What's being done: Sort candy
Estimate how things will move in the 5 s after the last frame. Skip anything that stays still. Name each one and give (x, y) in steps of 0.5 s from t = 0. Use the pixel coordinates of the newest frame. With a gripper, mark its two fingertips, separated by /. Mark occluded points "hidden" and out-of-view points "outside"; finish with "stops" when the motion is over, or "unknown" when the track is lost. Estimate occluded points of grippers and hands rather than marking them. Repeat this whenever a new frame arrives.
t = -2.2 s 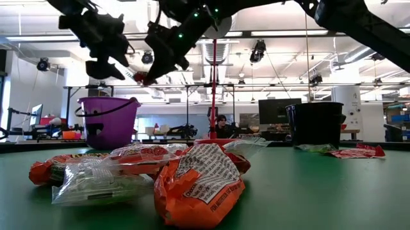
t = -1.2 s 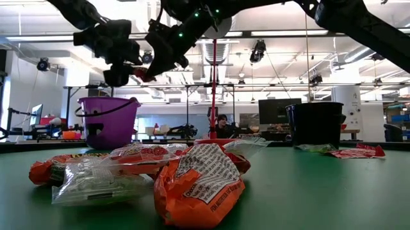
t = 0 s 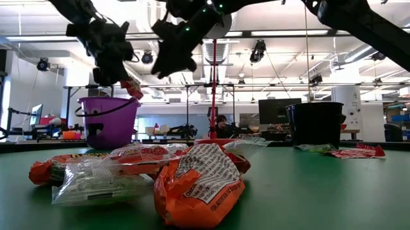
red candy packet: (131, 88) (114, 85) (104, 88) hidden hidden hidden hidden hidden hidden hidden hidden
robot's left gripper: (127, 81)/(127, 81) (110, 77)/(110, 77) (100, 82)/(100, 82) (95, 83)/(98, 81) (95, 83)/(97, 81) stops
robot's right gripper: (153, 73)/(159, 77) (216, 87)/(220, 90) (221, 77)/(225, 82) (223, 77)/(227, 80) (269, 120)/(273, 117) (342, 96)/(348, 92) (398, 91)/outside outside outside outside outside

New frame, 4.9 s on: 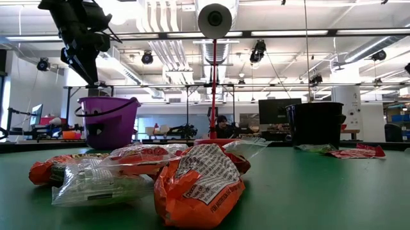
orange and white candy packet: hidden (405, 71) (316, 96) (294, 89) hidden hidden hidden hidden hidden hidden hidden
robot's left gripper: (92, 84)/(95, 81) (94, 83)/(97, 79) (95, 82)/(98, 79) (98, 82)/(101, 78) (98, 82)/(101, 78) (98, 82)/(101, 78) (99, 81)/(102, 78) (99, 81)/(102, 78) (100, 79)/(102, 74) (102, 79)/(104, 71) (102, 79)/(104, 71)
robot's right gripper: outside outside (309, 101)/(310, 101) (288, 91)/(289, 91) (297, 86)/(298, 86) (299, 88)/(306, 88) (310, 78)/(318, 82) (375, 83)/(381, 87) (329, 49)/(337, 63) (273, 91)/(279, 104) (250, 110)/(255, 126)

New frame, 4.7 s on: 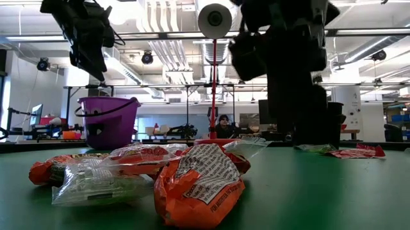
green candy in clear wrapper: (241, 150) (241, 150) (241, 150) (241, 150) (241, 150) (242, 160) (219, 129) (175, 72) (154, 41) (151, 28) (151, 28)
green candy in clear wrapper with black mark: (101, 183) (101, 183) (101, 183) (101, 183) (101, 183) (96, 184) (81, 185) (73, 186) stops
red candy in clear wrapper: (141, 159) (141, 159) (141, 159) (141, 159) (141, 159) (133, 158) (123, 160) (119, 162) stops
robot's left gripper: (102, 79)/(104, 71) (102, 79)/(104, 71) (102, 79)/(104, 71) (102, 79)/(104, 72) (102, 80)/(105, 72) (105, 87)/(107, 79) (103, 82)/(104, 73) (107, 63)/(105, 48) (116, 48)/(111, 29) (144, 26)/(138, 7) (152, 39)/(148, 21)
robot's right gripper: (277, 117)/(284, 130) (252, 109)/(256, 125) (241, 107)/(243, 122) (220, 101)/(228, 119) (225, 137)/(236, 152) (230, 166)/(241, 178) (211, 121)/(211, 121) (165, 67)/(165, 67) (149, 27)/(150, 27) stops

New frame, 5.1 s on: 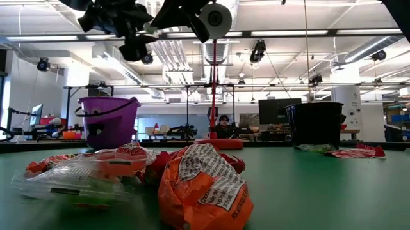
green candy in clear wrapper: (151, 28) (151, 31) (150, 32) (132, 25) (108, 15) hidden hidden hidden hidden hidden hidden
robot's left gripper: (155, 39)/(151, 22) (154, 32)/(153, 28) (153, 29)/(153, 28) (138, 18)/(138, 18) outside outside outside outside outside outside outside
robot's right gripper: (152, 27)/(152, 27) (154, 29)/(154, 29) (153, 28)/(154, 29) (158, 26)/(163, 33) (185, 35)/(190, 42) (196, 43)/(200, 47) (196, 43)/(200, 48) (201, 51)/(205, 55) (201, 52)/(205, 56) (201, 51)/(205, 56) (212, 54)/(215, 58)

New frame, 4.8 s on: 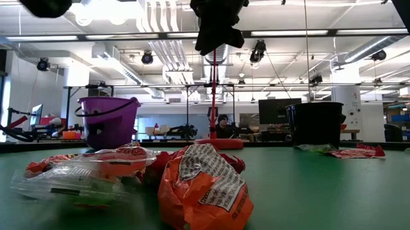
robot's right gripper: (199, 50)/(202, 54) (244, 63)/(248, 66) (287, 77)/(295, 77) (353, 96)/(371, 92) (399, 120)/outside outside outside (334, 99)/(335, 99) (170, 1)/(171, 1) outside outside

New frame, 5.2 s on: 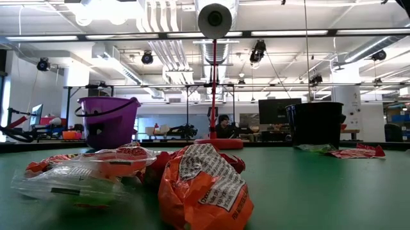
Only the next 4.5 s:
robot's right gripper: outside outside outside outside outside outside outside outside/(189, 11) (264, 25)/(276, 34) (296, 67)/(307, 67)

